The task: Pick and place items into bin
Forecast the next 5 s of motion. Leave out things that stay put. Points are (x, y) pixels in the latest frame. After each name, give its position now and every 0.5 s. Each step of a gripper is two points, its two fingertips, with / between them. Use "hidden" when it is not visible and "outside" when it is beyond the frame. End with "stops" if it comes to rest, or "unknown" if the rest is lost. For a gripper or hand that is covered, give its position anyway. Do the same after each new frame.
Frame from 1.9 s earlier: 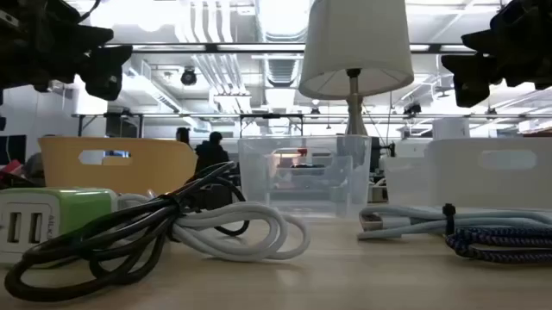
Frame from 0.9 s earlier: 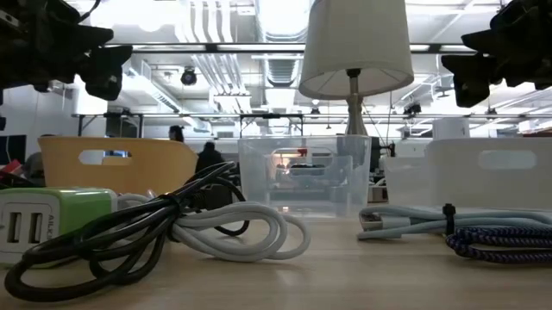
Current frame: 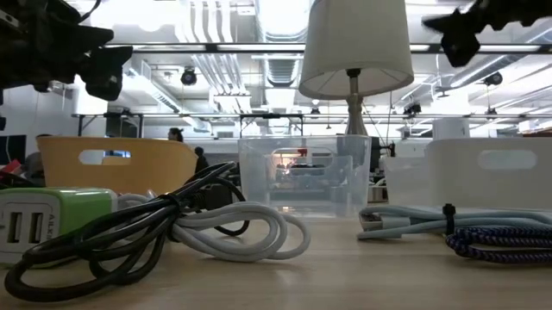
black cable bundle: (131, 231) (131, 231) (131, 231) (131, 231) (131, 231) (131, 231) (131, 230) (132, 229) (133, 229) (171, 195) (186, 109)
green USB charger: (54, 226) (54, 226) (54, 226) (54, 226) (54, 226) (54, 226) (54, 226) (54, 226) (54, 226) (52, 226) (41, 225)
robot's left gripper: (130, 57)/(112, 44) (134, 48)/(118, 34) outside outside outside (194, 47)/outside (211, 120)/(237, 101) (207, 159)/(274, 134) (166, 184)/(223, 179) (215, 209)/(232, 211) (250, 74)/(258, 70)
robot's right gripper: (429, 8)/(419, 30) (447, 35)/(437, 58) (423, 73)/(427, 87) (400, 65)/(404, 77) (450, 47)/(446, 62) (509, 33)/(500, 54) (509, 61)/(510, 68) (506, 62)/(503, 67) (506, 63)/(503, 68) (501, 64)/(500, 69) (500, 64)/(500, 69)

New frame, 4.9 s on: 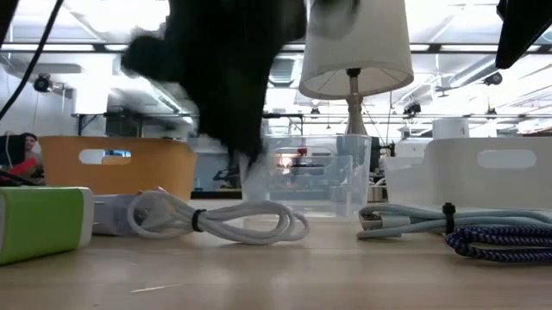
black cable bundle: (191, 133) (164, 9) (123, 126) hidden hidden hidden hidden (117, 168) stops
dark blue braided cable: (505, 245) (505, 245) (505, 245) (505, 245) (505, 245) (505, 245) (505, 245) (505, 245) (503, 244) (470, 106) (433, 10)
light blue cable bundle: (459, 223) (459, 223) (459, 223) (459, 223) (459, 223) (459, 223) (459, 223) (459, 223) (446, 223) (437, 223) (437, 223)
robot's left gripper: (240, 147)/(248, 145) (182, 35)/(187, 33) (122, 121)/(143, 117) outside (234, 5)/outside (280, 41)/outside (283, 27)/outside (277, 33)/outside (275, 35)/outside outside outside
robot's right gripper: (500, 64)/(500, 69) (497, 64)/(496, 69) (491, 62)/(493, 70) (517, 26)/(485, 57) outside outside outside outside outside outside (434, 7)/(433, 8)

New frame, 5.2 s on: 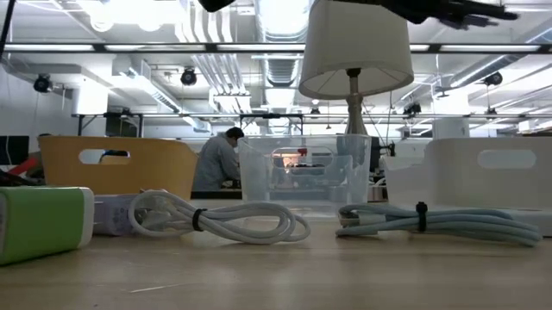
dark blue braided cable: (423, 6) (392, 6) (371, 11) (311, 16) (199, 46) (134, 97) hidden hidden hidden hidden hidden
robot's left gripper: outside (308, 26)/outside (310, 13)/(312, 4) (272, 51)/(272, 51) (104, 33)/(104, 32) (114, 110)/(114, 110) (130, 93)/(138, 94) outside outside outside outside
robot's right gripper: (407, 14)/(407, 14) (370, 9)/(370, 10) (354, 22)/(354, 23) (377, 31)/(373, 41) outside/(401, 14) (417, 32)/(410, 48) (440, 20)/(429, 41) (483, 32)/(458, 56) (481, 160)/(434, 160) (443, 236)/(410, 228) (471, 235)/(443, 228)

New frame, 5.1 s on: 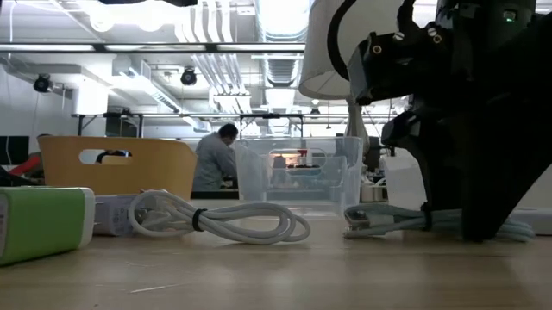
light blue cable bundle: (439, 222) (421, 122) hidden hidden hidden hidden (292, 3) (120, 67) hidden hidden hidden
robot's left gripper: outside outside outside outside outside outside outside (117, 66)/(120, 66) (119, 121)/(127, 119) outside (229, 85)/(227, 62)
robot's right gripper: (471, 242)/(446, 235) (427, 127)/(426, 128) outside outside outside outside outside outside/(392, 16) (373, 5)/(381, 32) (401, 5)/(398, 34) (470, 62)/(459, 86)

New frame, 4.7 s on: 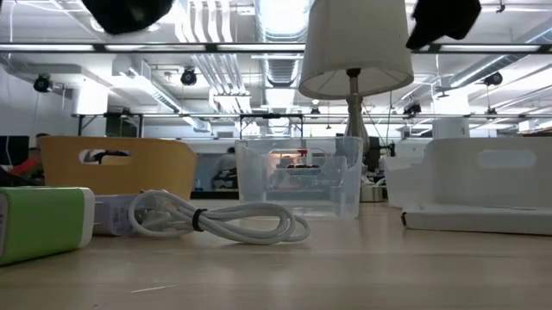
white cable bundle: (218, 219) (218, 219) (218, 219) (218, 219) (215, 221) (210, 101) (184, 23) (96, 102) (103, 153) (95, 158) (95, 158)
robot's left gripper: (178, 2)/outside (224, 85)/(210, 52) (224, 170)/(203, 166) (214, 225)/(190, 237) (213, 245)/(201, 254) (208, 236)/(205, 238) (199, 12)/(202, 8) (123, 118)/(135, 112) (126, 124)/(148, 113) (151, 27)/outside (38, 68)/(77, 10)
robot's right gripper: (416, 28)/(411, 52) (506, 62)/(486, 88) (506, 70)/(489, 94) (505, 66)/(488, 91) (504, 66)/(488, 91) (503, 66)/(488, 91) (489, 68)/(478, 91) (471, 69)/(464, 90) (470, 69)/(465, 90) (482, 67)/(469, 89) (488, 66)/(473, 88)

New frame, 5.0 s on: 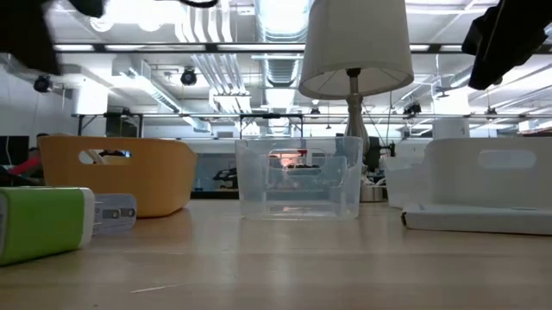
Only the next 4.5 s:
green USB charger: (41, 225) (57, 222) (73, 218) (89, 215) (107, 219) (112, 220) (112, 220) (112, 220) (110, 220) (126, 213)
pale lavender wall charger: (103, 214) hidden hidden hidden (78, 215) stops
robot's left gripper: (38, 68)/(77, 10) outside/(42, 70) outside/(70, 170) (53, 203)/(134, 182) (14, 230)/(104, 214) (148, 160)/(141, 147) (156, 157)/(62, 160) (143, 187)/(42, 189) (151, 211)/(52, 221) (132, 225)/(80, 233)
robot's right gripper: (488, 66)/(473, 88) (493, 81)/(477, 100) (495, 82)/(477, 101) (494, 82)/(477, 101) (495, 83)/(477, 102) (504, 84)/(482, 102) (513, 82)/(493, 104) (500, 83)/(483, 103) stops

